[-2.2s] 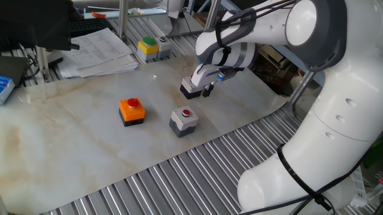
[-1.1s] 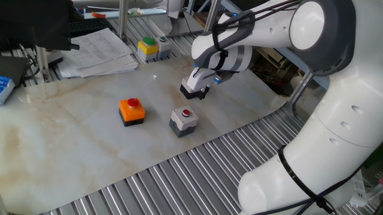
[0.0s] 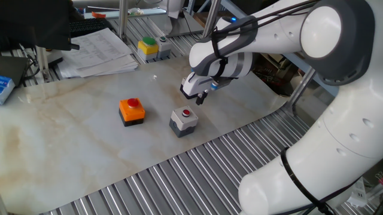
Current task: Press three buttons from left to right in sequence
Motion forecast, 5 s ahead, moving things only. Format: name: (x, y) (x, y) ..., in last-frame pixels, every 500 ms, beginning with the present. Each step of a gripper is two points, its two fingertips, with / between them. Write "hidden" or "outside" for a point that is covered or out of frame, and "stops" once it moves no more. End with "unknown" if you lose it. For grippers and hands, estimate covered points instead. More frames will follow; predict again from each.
gripper: (198, 103)/(198, 103) (198, 104)/(198, 104) (198, 104)/(198, 104) (198, 104)/(198, 104) (206, 101)/(190, 107) (207, 102)/(190, 110) (206, 104)/(189, 111) stops

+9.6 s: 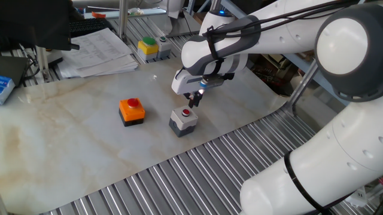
gripper: (202, 103)/(184, 108) (194, 106)/(191, 106) (190, 109)/(190, 109) (180, 115)/(180, 115) (175, 113)/(175, 113) (170, 115)/(170, 115) (168, 115)/(168, 115) (166, 113)/(166, 113) stops

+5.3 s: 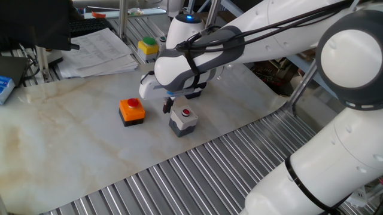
gripper: (166, 111)/(166, 111) (166, 111)/(166, 111) (166, 111)/(166, 111) (165, 112)/(165, 112) (164, 112)/(164, 112) (160, 114)/(160, 114) (156, 109)/(156, 109) (151, 106)/(151, 106) (145, 102)/(145, 102) (142, 101)/(142, 101) (136, 94)/(136, 94)

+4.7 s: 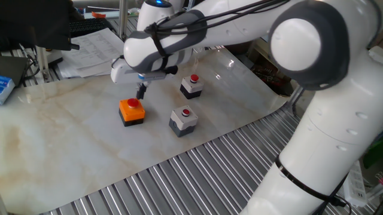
gripper: (138, 97)/(138, 97) (134, 94)/(134, 94) (132, 96)/(132, 96) (133, 98)/(133, 98) (133, 98)/(133, 98) stops

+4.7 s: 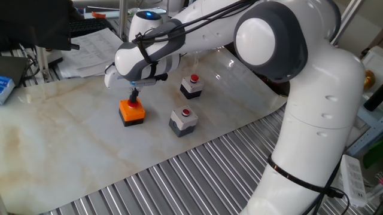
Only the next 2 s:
gripper: (132, 101)/(132, 101) (130, 100)/(130, 100) (133, 99)/(133, 99) (140, 87)/(140, 87) (145, 80)/(145, 80)

